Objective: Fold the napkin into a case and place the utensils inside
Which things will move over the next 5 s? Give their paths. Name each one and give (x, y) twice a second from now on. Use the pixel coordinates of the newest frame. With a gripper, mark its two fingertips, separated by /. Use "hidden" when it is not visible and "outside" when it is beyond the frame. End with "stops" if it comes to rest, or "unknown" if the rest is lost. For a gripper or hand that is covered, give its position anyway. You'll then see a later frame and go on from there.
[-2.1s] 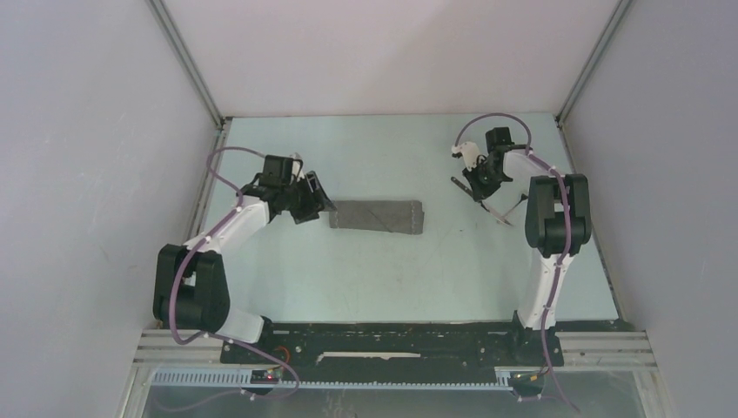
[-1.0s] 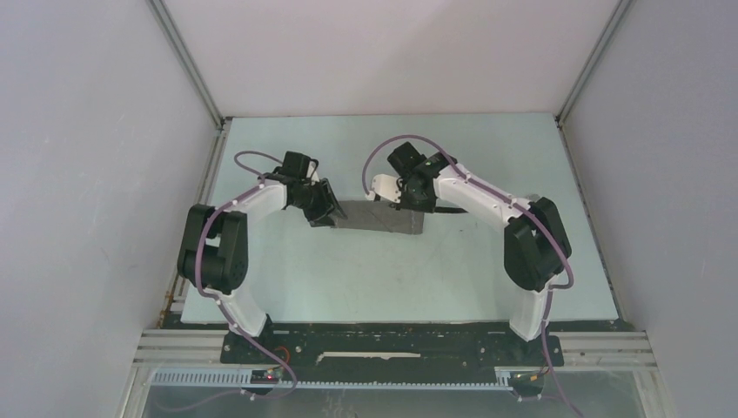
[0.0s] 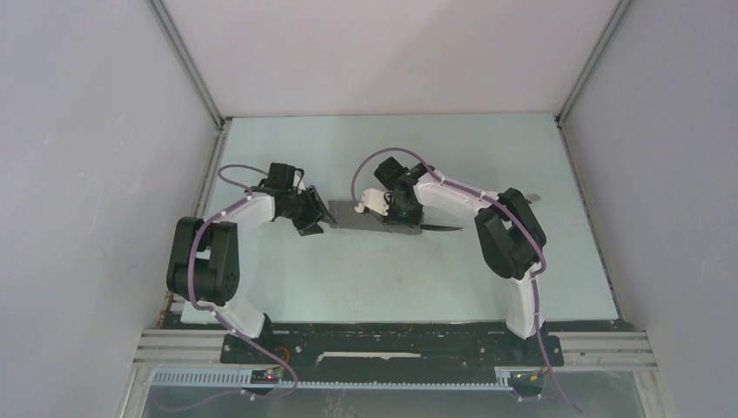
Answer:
dark table knife: (423, 226) (409, 223) (396, 221) (389, 221) stops
robot's right gripper: (412, 224)/(412, 224) (398, 223)/(398, 223) (384, 220)/(384, 220) (376, 220)/(376, 220) (389, 228)/(389, 221) (392, 225)/(392, 222) (388, 225)/(388, 218) (383, 222)/(383, 218) (381, 222)/(381, 222) (377, 224)/(377, 219) (416, 228)/(417, 221)

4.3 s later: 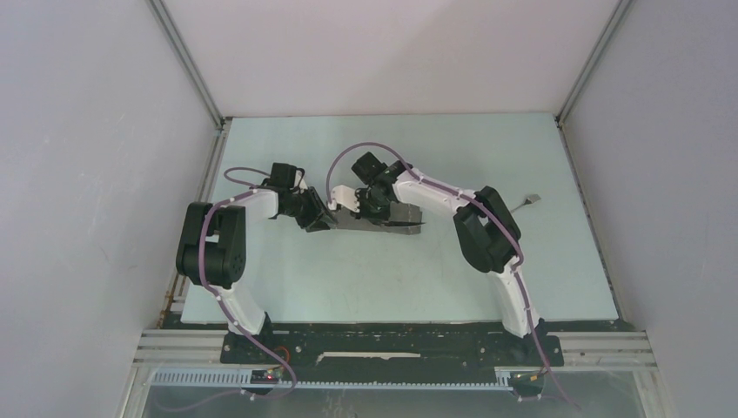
robot's right gripper: (373, 222)/(373, 222) (412, 232)/(413, 225) (409, 233)/(410, 224) (405, 231)/(405, 226) (408, 232)/(426, 209) (442, 228)/(473, 222) (437, 230)/(466, 226) (429, 229)/(458, 224) (423, 220)/(452, 214) (432, 231)/(461, 226) (424, 225)/(453, 221)

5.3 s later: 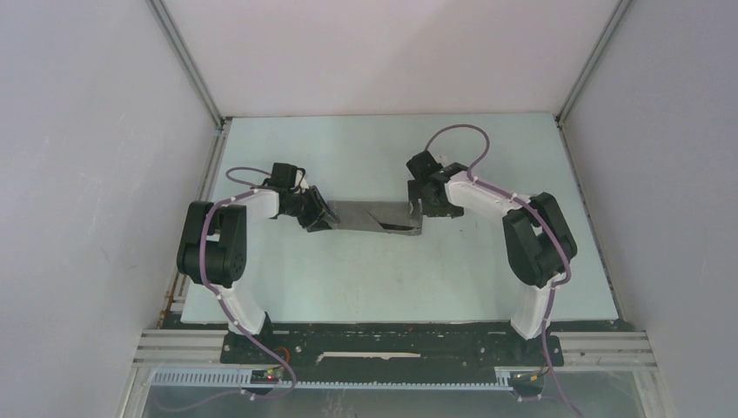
silver fork: (518, 208) (518, 208) (518, 208) (515, 204) (509, 192) (509, 192) (510, 192) (515, 192) (474, 198) (431, 206) (397, 220)
robot's left gripper: (332, 226)/(339, 220) (331, 212)/(341, 204) (340, 213)/(349, 206) (346, 212)/(353, 205) (345, 214)/(353, 208) (345, 216)/(353, 209) (344, 220)/(352, 214) (346, 217)/(354, 211) (345, 213)/(354, 207) (372, 204)/(383, 205) (384, 209)/(398, 205)
robot's right gripper: (424, 217)/(453, 215) (491, 190)/(517, 201) (517, 200)/(539, 198) (512, 214)/(523, 208) (497, 197)/(510, 188) (504, 199)/(518, 191) (515, 197)/(524, 186) (520, 196)/(520, 196) (501, 212)/(501, 212) (429, 213)/(429, 213) (395, 226)/(395, 226)

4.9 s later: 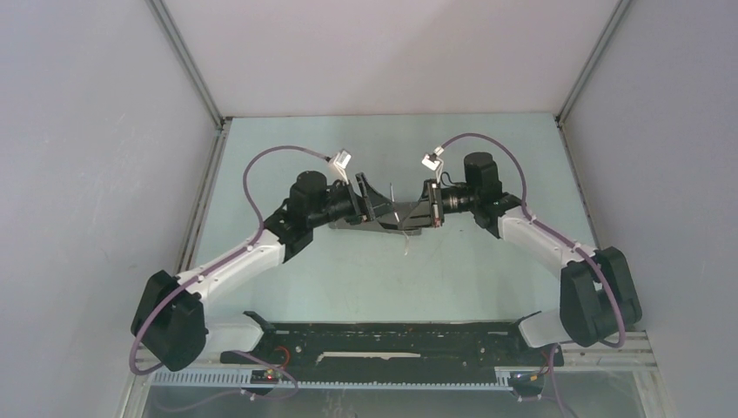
silver fork: (399, 219) (383, 224) (366, 227) (368, 225) (387, 221) (412, 216) (404, 212) (390, 210) (377, 211) (372, 211) hidden
robot's left gripper: (384, 209)/(398, 205) (388, 205)/(388, 205) (374, 204)/(374, 204) (368, 200)/(368, 200) (342, 209)/(360, 195) (325, 223)/(337, 215) (330, 226)/(337, 222) (329, 226)/(333, 224) stops
robot's right gripper: (398, 225)/(398, 225) (385, 237)/(386, 236) (361, 236)/(382, 219) (358, 228)/(365, 224) (386, 221)/(386, 221) (414, 217)/(414, 217) (408, 215)/(408, 215) (391, 216)/(391, 216) (375, 212)/(375, 212) (376, 213)/(377, 209) (392, 215)/(394, 207)

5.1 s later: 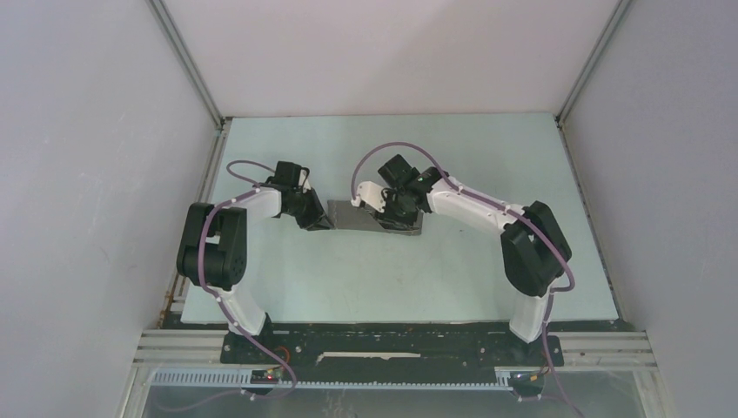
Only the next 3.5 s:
robot's left gripper: (330, 226)/(332, 225) (330, 226)/(332, 225) (331, 226)/(333, 225) (331, 226)/(333, 225) (331, 225)/(333, 224) (332, 225)/(333, 224) (328, 226)/(334, 222) (283, 159)/(305, 154)
robot's right gripper: (400, 226)/(402, 217) (404, 231)/(405, 225) (406, 231)/(407, 228) (406, 228)/(407, 225) (405, 225)/(405, 224) (399, 222)/(399, 222) (399, 228)/(406, 201) (446, 183)/(480, 158)

